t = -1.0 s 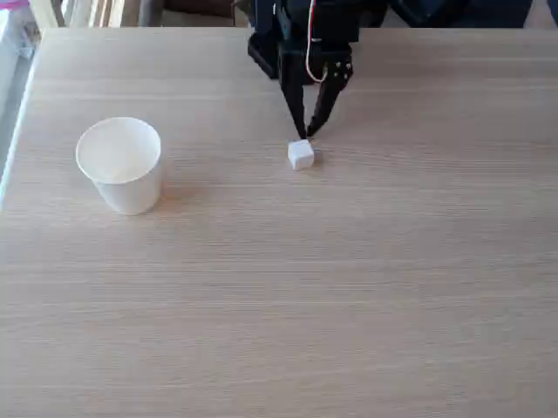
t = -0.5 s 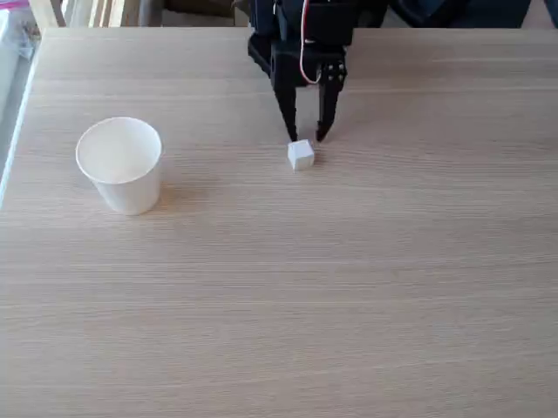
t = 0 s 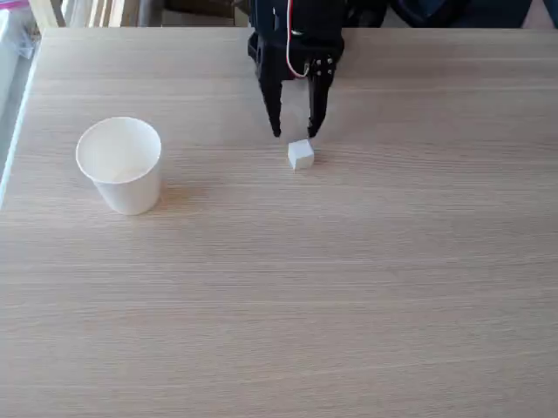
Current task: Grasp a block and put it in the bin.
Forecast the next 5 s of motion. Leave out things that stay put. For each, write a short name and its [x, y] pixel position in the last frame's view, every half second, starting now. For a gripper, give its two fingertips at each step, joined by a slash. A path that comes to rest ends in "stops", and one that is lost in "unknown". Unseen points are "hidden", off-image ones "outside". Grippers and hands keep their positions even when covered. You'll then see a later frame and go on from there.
small white cube: [301, 154] [301, 154] [301, 154] [301, 154] [300, 155] [285, 153] [221, 133] [140, 108] hidden hidden [129, 170]
gripper: [281, 139]/[314, 138] [284, 147]/[318, 145] [284, 154]/[317, 152] [287, 158]/[320, 156] [289, 161]/[315, 159] [282, 163]/[296, 163] [204, 129]/[220, 136] [125, 112]/[141, 122] [109, 130]/[124, 140] [94, 129]/[122, 147] [114, 128]/[117, 130]

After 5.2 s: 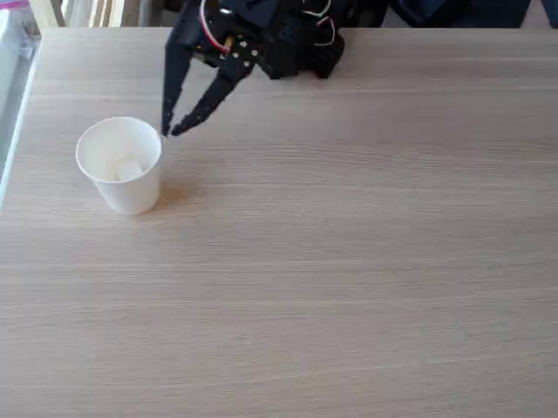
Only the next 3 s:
gripper: [167, 137]/[167, 137] [283, 142]/[283, 142] [291, 137]/[291, 137] [297, 136]/[298, 136] stops

